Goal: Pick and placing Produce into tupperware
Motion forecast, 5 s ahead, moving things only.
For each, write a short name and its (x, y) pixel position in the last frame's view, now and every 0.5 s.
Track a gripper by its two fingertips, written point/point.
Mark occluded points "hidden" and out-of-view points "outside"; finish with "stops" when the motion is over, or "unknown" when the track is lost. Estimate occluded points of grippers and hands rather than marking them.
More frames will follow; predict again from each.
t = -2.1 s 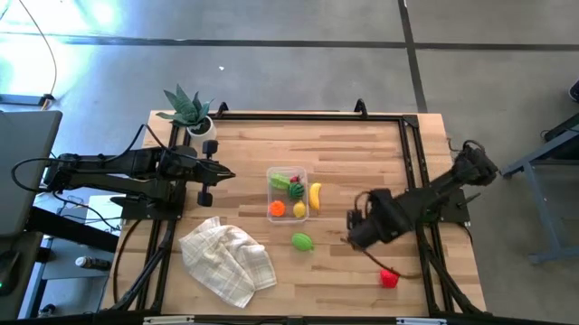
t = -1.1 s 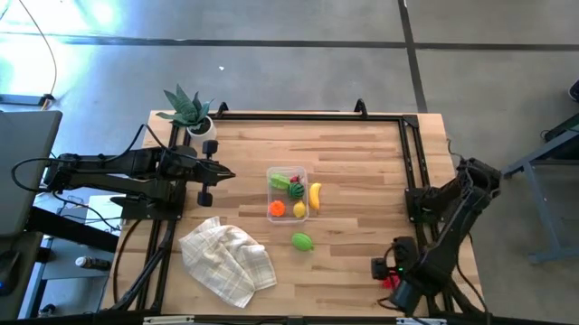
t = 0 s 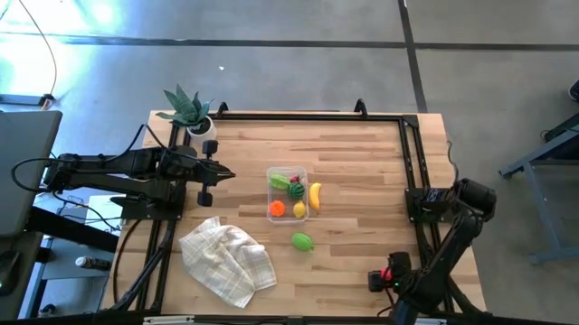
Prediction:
red toy apple: (389, 277) (389, 277) (389, 277) (389, 277) (389, 277) (389, 277) (389, 277) (388, 277) (386, 276) (385, 276) (370, 269)
robot's right gripper: (376, 279)/(400, 279) (374, 278)/(398, 278) (376, 278)/(400, 276) (376, 278)/(398, 277) (377, 276)/(398, 275) (377, 275)/(395, 275) (378, 276)/(393, 275) (377, 276)/(392, 275) (374, 277)/(389, 274) (372, 278)/(387, 274) (363, 275)/(377, 270)

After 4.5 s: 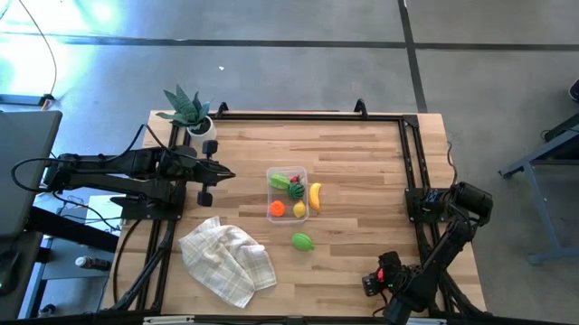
red toy apple: (385, 276) (370, 269) (343, 246) (307, 200) (286, 190) (285, 198) (284, 204) stops
robot's right gripper: (372, 278)/(387, 274) (363, 275)/(377, 270) (331, 254)/(341, 243) (298, 202)/(305, 192) (273, 200)/(278, 188) (283, 213)/(287, 199) stops

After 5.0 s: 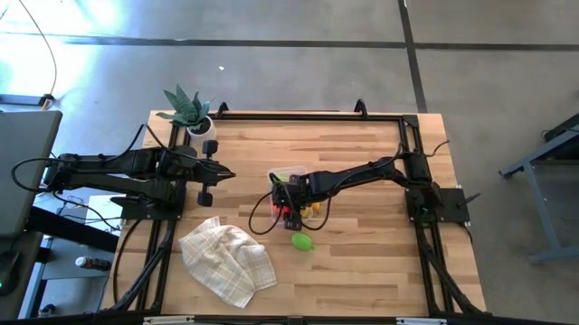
robot's right gripper: (285, 216)/(287, 201) (284, 215)/(286, 201) (284, 215)/(287, 201) (282, 218)/(286, 201) (282, 219)/(287, 200) (290, 209)/(299, 192) (307, 217)/(318, 200) (300, 245)/(310, 224) (298, 256)/(308, 237) stops

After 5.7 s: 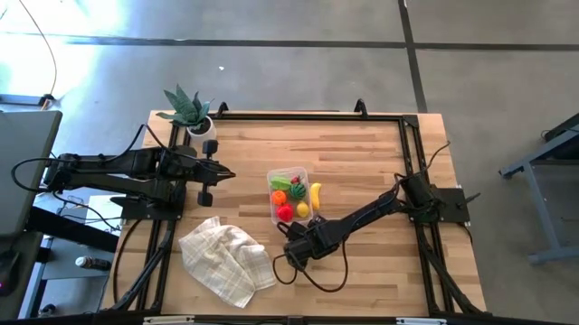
robot's right gripper: (296, 252)/(306, 234) (296, 251)/(306, 235) (297, 250)/(306, 235) (297, 248)/(304, 238) (296, 251)/(303, 241) (287, 250)/(293, 238) (283, 201)/(292, 189) (277, 188)/(284, 179) (274, 188)/(282, 179) stops

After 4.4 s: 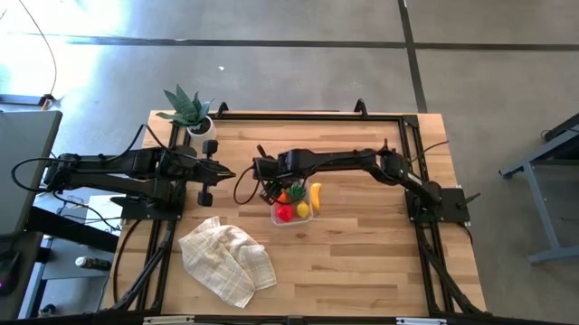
robot's right gripper: (274, 188)/(281, 179) (273, 190)/(281, 182) (273, 192)/(281, 183) (272, 194)/(282, 181) (272, 192)/(282, 179) (281, 184)/(293, 172) (303, 180)/(317, 168) (306, 183)/(320, 172) (316, 200)/(333, 192) (316, 198)/(331, 198) (315, 192)/(328, 190)

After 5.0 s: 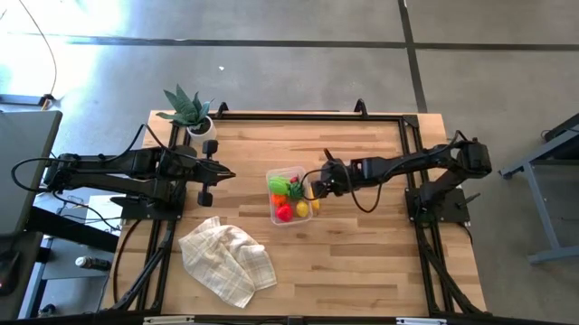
robot's right gripper: (315, 192)/(328, 190) (308, 194)/(321, 192) (306, 195)/(319, 194) (305, 196)/(319, 195) (308, 196)/(321, 195) (310, 196)/(322, 194) (310, 195)/(319, 194) stops

